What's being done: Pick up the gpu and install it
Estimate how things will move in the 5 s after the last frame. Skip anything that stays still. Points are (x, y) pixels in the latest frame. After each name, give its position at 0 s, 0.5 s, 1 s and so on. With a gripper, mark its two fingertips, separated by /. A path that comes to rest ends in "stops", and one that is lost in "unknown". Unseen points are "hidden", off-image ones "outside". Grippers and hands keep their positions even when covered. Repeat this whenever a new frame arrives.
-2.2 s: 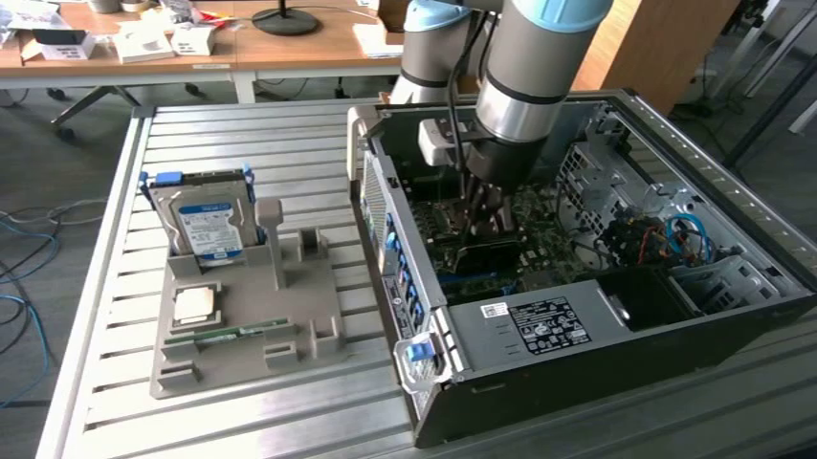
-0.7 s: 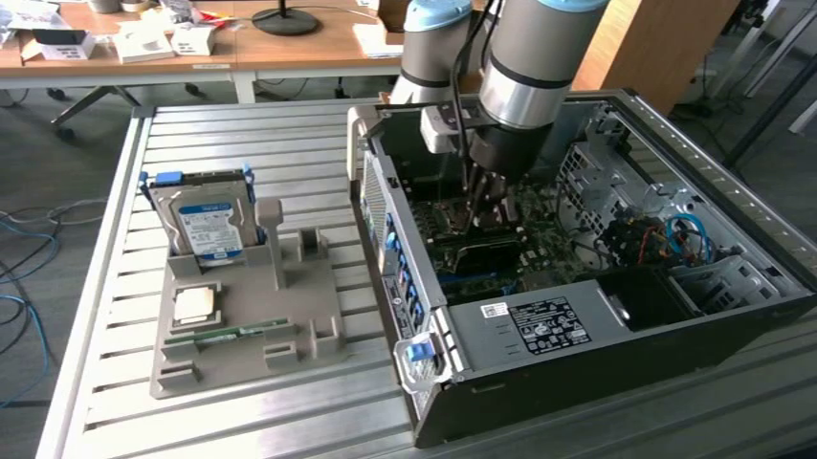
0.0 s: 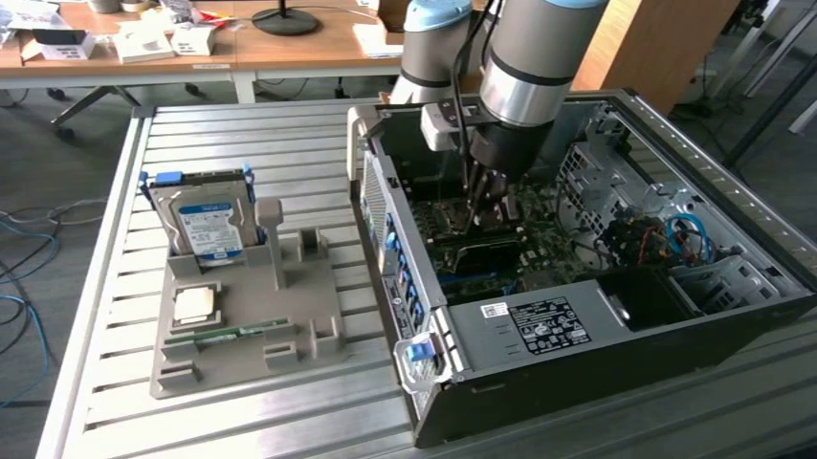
gripper: (474, 227)/(474, 227) (473, 227)/(473, 228) (465, 229)/(465, 229) (457, 230)/(457, 230) (450, 231)/(450, 231) (445, 232)/(445, 232) (442, 232)/(442, 233) stops

